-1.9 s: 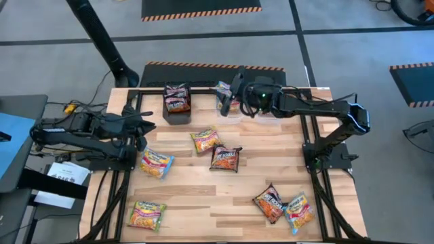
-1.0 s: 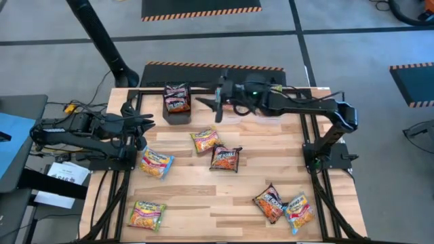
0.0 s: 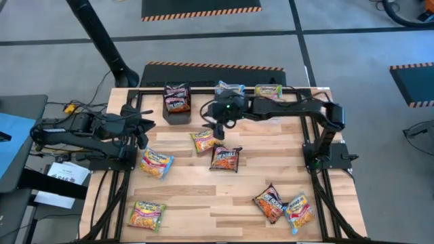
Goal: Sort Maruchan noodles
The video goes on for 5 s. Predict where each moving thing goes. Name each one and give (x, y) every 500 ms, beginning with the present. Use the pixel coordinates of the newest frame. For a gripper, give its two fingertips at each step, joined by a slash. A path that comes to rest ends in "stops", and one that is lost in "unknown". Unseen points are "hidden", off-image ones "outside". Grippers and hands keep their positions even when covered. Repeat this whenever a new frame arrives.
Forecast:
green and pink Maruchan noodle packet: (205, 140) (205, 140) (205, 140) (205, 141) (205, 141) (204, 138) (204, 134) (211, 121) (225, 107) (240, 87) (263, 86)
robot's right gripper: (202, 126)/(202, 116) (201, 137)/(201, 128) (203, 143)/(203, 133) (205, 146)/(206, 137) (206, 144)/(206, 143) (203, 141)/(203, 141) (202, 135)/(202, 135) (208, 123)/(208, 122) (219, 112)/(219, 111) (243, 86)/(243, 86) (268, 86)/(269, 86)

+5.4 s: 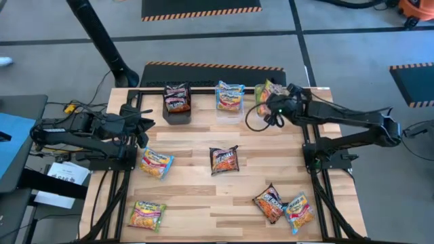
green and pink Maruchan noodle packet: (273, 94) (272, 101) stops
robot's right gripper: (271, 97)/(272, 97) (269, 104)/(269, 104) (266, 104)/(266, 103) (269, 102)/(269, 101) (270, 104)/(270, 103) (272, 105)/(272, 105) (272, 106)/(272, 104) (269, 109)/(270, 105) (271, 109)/(272, 107) stops

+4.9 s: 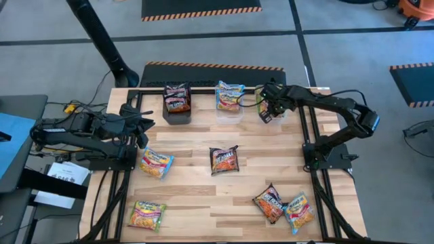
robot's left gripper: (155, 121)/(155, 123) (154, 121)/(155, 123) (154, 121)/(155, 123) (153, 122)/(154, 124) (153, 122)/(154, 124) (149, 110)/(154, 116) (172, 111)/(175, 120) (192, 122)/(194, 130) (207, 125)/(209, 133) (217, 133)/(218, 140) (221, 144)/(222, 151)
robot's right gripper: (271, 111)/(273, 109) (273, 114)/(274, 113) (269, 119)/(269, 118) (269, 116)/(269, 115) (267, 114)/(268, 113) (262, 119)/(265, 117) (252, 124)/(255, 121) (240, 120)/(241, 117) (237, 117)/(238, 114) stops

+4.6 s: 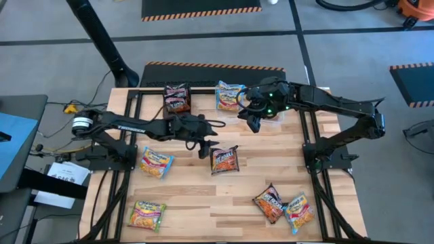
black and orange noodle packet: (224, 160) (224, 160) (224, 160) (223, 157) (222, 155) (220, 155) (214, 150) (211, 145) (208, 140) stops
robot's left gripper: (218, 135)/(219, 143) (221, 145)/(222, 152) (220, 150)/(221, 157) (220, 152)/(220, 155) (220, 154)/(220, 154) (218, 152)/(218, 152) (212, 143)/(212, 143) (206, 137)/(206, 137) (209, 132)/(209, 135) (210, 133)/(211, 140) (210, 139)/(211, 145)

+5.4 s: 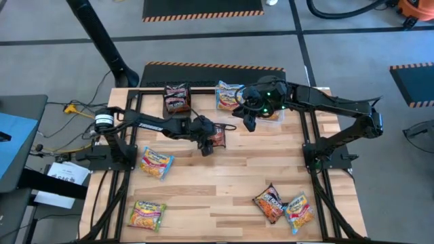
black and orange noodle packet: (212, 136) (214, 136) (203, 139) (197, 129) (185, 108) (179, 99) (178, 102) (177, 104) stops
robot's left gripper: (209, 138)/(211, 144) (211, 142)/(211, 143) (206, 141)/(206, 141) (199, 131)/(199, 131) (186, 107)/(186, 107) (180, 97)/(180, 97) (180, 99)/(180, 99) (179, 106)/(179, 106) (180, 108)/(181, 112) (181, 103)/(183, 107) (180, 113)/(181, 117)
robot's right gripper: (232, 115)/(233, 111) (232, 115)/(233, 111) (232, 115)/(233, 111) (232, 115)/(233, 111) (231, 115)/(233, 111) (231, 115)/(233, 111) (231, 115)/(232, 111) (231, 114)/(232, 111) (231, 114)/(232, 111) (233, 119)/(234, 115) (247, 146)/(248, 143)

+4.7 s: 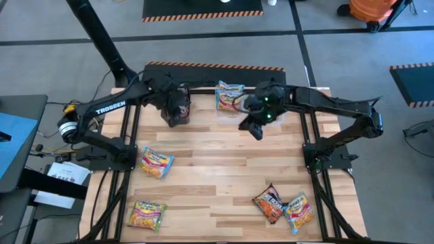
blue Maruchan noodle packet: (298, 213) (298, 213) (298, 213) (298, 213) (298, 213) (298, 214) (298, 214) (302, 217) (302, 217) (296, 204) (288, 177)
robot's right gripper: (238, 129)/(238, 126) (254, 159)/(255, 155) (273, 181)/(275, 177) (292, 196)/(298, 187) (294, 210)/(301, 203) (297, 214)/(305, 207) (301, 221)/(304, 210) (304, 222)/(306, 213) (304, 217)/(305, 216) (305, 206)/(305, 206) (290, 177)/(290, 177)

